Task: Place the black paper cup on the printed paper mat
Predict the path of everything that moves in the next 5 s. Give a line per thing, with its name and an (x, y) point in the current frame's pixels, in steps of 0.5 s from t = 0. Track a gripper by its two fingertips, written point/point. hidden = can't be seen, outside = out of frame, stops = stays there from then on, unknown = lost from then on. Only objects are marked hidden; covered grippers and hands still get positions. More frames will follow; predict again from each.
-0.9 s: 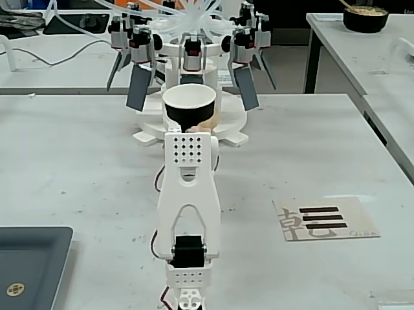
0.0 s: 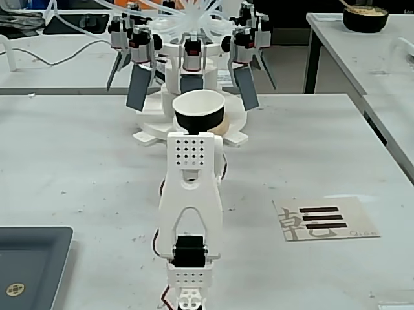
black paper cup: (199, 125) (199, 131) (200, 139) (200, 147) (222, 154) (254, 158) (289, 162) (313, 166) (327, 172) (328, 181) (326, 185)
gripper: (202, 116)/(202, 118) (202, 121)/(202, 123) (201, 131)/(201, 132) (200, 139)/(200, 140) (222, 147)/(222, 147) (254, 154)/(254, 154) (289, 156)/(289, 157) (319, 157)/(319, 157) (326, 161)/(326, 162) (326, 173)/(326, 173) (327, 174)/(325, 178)

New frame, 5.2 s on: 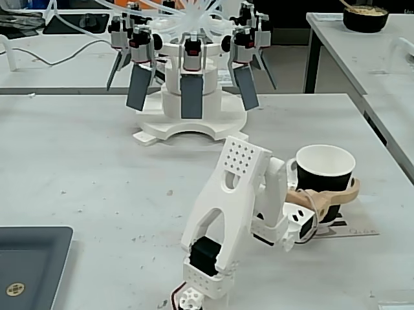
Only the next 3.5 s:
gripper: (331, 175)/(326, 189) (337, 189)/(321, 234) (332, 183)/(317, 230) (322, 165)/(312, 203) (288, 137)/(286, 151) (236, 123)/(236, 128) (198, 115)/(198, 119) (184, 103)/(184, 107)

